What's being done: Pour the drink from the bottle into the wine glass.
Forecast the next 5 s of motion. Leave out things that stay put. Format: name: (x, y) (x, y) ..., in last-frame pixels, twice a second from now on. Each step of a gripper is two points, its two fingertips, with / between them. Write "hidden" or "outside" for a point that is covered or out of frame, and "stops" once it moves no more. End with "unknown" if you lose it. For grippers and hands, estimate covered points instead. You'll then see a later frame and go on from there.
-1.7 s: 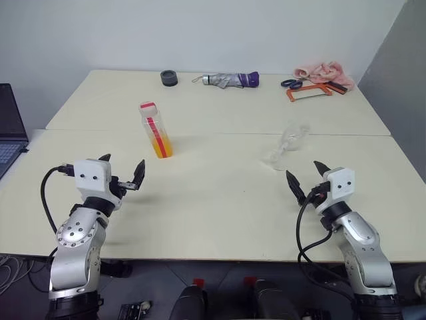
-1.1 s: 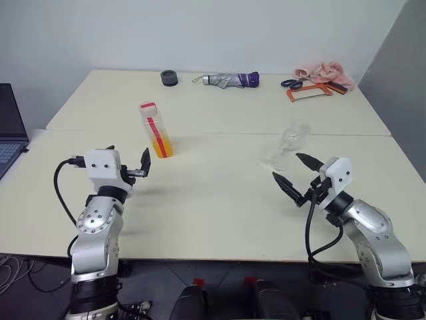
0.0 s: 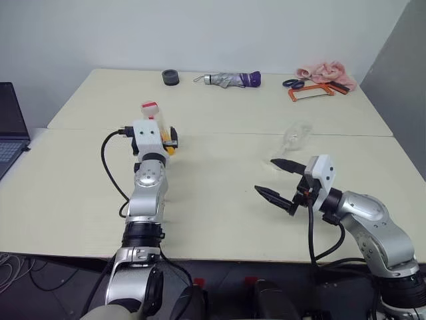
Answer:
clear bottle of orange drink: (156, 132) (156, 132) (157, 132) (158, 131) (170, 131) (217, 139) (238, 162) (244, 172) (242, 171) (238, 169) (234, 166)
bottle cap with red stripe: (148, 108) (148, 108) (148, 108) (150, 108) (163, 108) (214, 116) (239, 142) (248, 153) (246, 151) (240, 147) (236, 142)
left gripper: (141, 125)/(172, 127) (141, 116)/(172, 117) (142, 114)/(170, 116) (144, 113)/(167, 115) (156, 114)/(176, 117) (206, 121)/(230, 127) (239, 144)/(251, 160) (251, 155)/(256, 174) (249, 154)/(254, 172) (244, 151)/(250, 170) (241, 147)/(248, 164)
right gripper: (254, 186)/(270, 160) (249, 184)/(264, 158) (246, 185)/(261, 157) (246, 186)/(260, 158) (247, 186)/(262, 158) (256, 183)/(274, 156) (240, 170)/(262, 144) (232, 158)/(251, 139) (232, 153)/(247, 138) (229, 152)/(250, 133) (225, 149)/(251, 128)

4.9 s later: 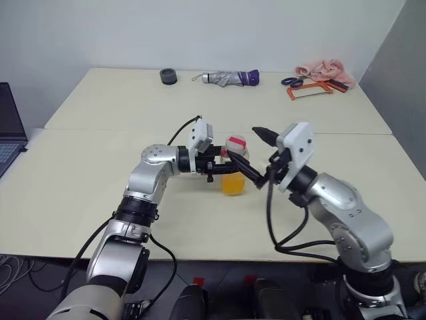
right gripper: (227, 151)/(252, 129) (222, 147)/(249, 129) (222, 149)/(241, 133) (227, 153)/(242, 131) (226, 153)/(247, 127) (219, 147)/(243, 128) (218, 153)/(232, 134) (221, 160)/(230, 138) (220, 162)/(234, 134) (218, 153)/(237, 128) (227, 155)/(245, 131)

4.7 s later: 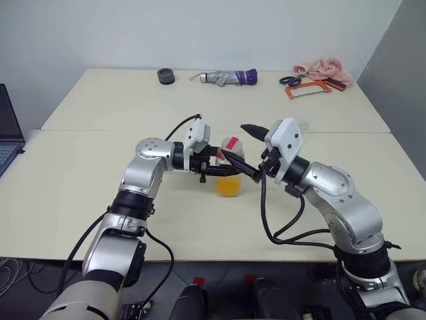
right gripper: (221, 150)/(240, 126) (230, 159)/(248, 134) (219, 150)/(239, 126) (219, 151)/(238, 127) (220, 152)/(239, 129) (222, 154)/(241, 130) (224, 155)/(243, 131) (225, 159)/(242, 134) (224, 163)/(240, 138) (218, 159)/(233, 135) (213, 156)/(227, 133)

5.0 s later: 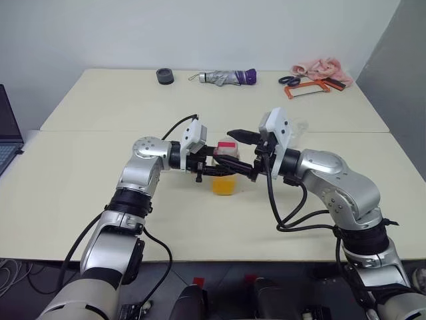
clear bottle of orange drink: (226, 169) (226, 168) (223, 164) (209, 149) (177, 134) (146, 130) (142, 130) stops
bottle cap with red stripe: (228, 147) (231, 145) (266, 161) (312, 189) (314, 189) hidden hidden hidden hidden hidden (311, 187)
left gripper: (234, 151)/(240, 171) (235, 151)/(241, 170) (232, 145)/(238, 163) (212, 131)/(224, 144) (167, 116)/(189, 124) (128, 112)/(155, 116) (122, 115)/(150, 118) (122, 130)/(151, 133) (121, 144)/(152, 148) (168, 160)/(186, 177) (216, 176)/(220, 206)
right gripper: (213, 156)/(227, 133) (218, 150)/(228, 133) (254, 164)/(266, 150) (298, 187)/(316, 179) (267, 182)/(288, 165) (218, 170)/(237, 148) (205, 161)/(225, 140) (211, 168)/(231, 148) (218, 175)/(239, 157) (252, 158)/(269, 156) (286, 141)/(300, 155)

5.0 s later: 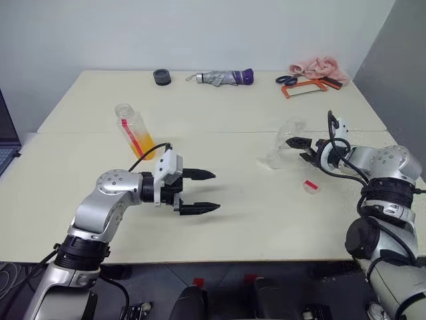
clear wine glass: (286, 142) (282, 138) (277, 134) (274, 133) (275, 140) (274, 145) (234, 132) (219, 139) (221, 138) (226, 139) (226, 139)
left gripper: (216, 176)/(220, 206) (216, 176)/(220, 206) (216, 175)/(220, 205) (210, 175)/(216, 202) (205, 176)/(212, 202) (198, 170)/(209, 193) (178, 153)/(198, 173) (169, 144)/(192, 162) (173, 135)/(196, 154) (173, 131)/(196, 150) (161, 143)/(186, 157)
right gripper: (286, 141)/(300, 155) (274, 142)/(285, 153) (266, 142)/(274, 150) (262, 143)/(269, 148) (261, 153)/(267, 153) (260, 159)/(264, 157) (224, 146)/(230, 145) (213, 155)/(222, 150) (210, 167)/(228, 150) (220, 174)/(237, 158) (234, 191)/(250, 171)

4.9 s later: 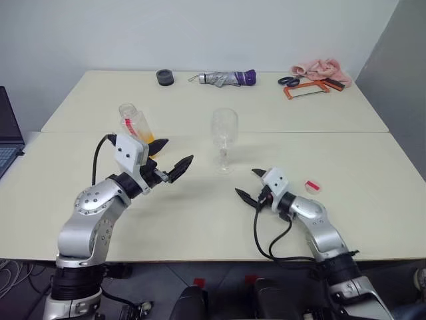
clear bottle of orange drink: (140, 131) (140, 131) (140, 131) (140, 131) (143, 131) (151, 126) (181, 104) (196, 98) (197, 93) (202, 90) (201, 87)
left gripper: (169, 139)/(193, 155) (128, 160)/(158, 164) (125, 142)/(155, 147) (127, 130)/(156, 134) (129, 122)/(154, 127) (135, 117)/(159, 122) (172, 96)/(194, 106) (201, 85)/(207, 106) (205, 83)/(204, 105) (208, 81)/(206, 102) (207, 77)/(205, 99)
right gripper: (235, 188)/(252, 169) (232, 204)/(246, 177) (228, 197)/(243, 171) (225, 194)/(240, 166) (223, 191)/(238, 162) (223, 186)/(239, 157) (229, 159)/(252, 135) (237, 148)/(262, 129) (241, 148)/(266, 130) (245, 155)/(271, 135) (248, 159)/(273, 139)

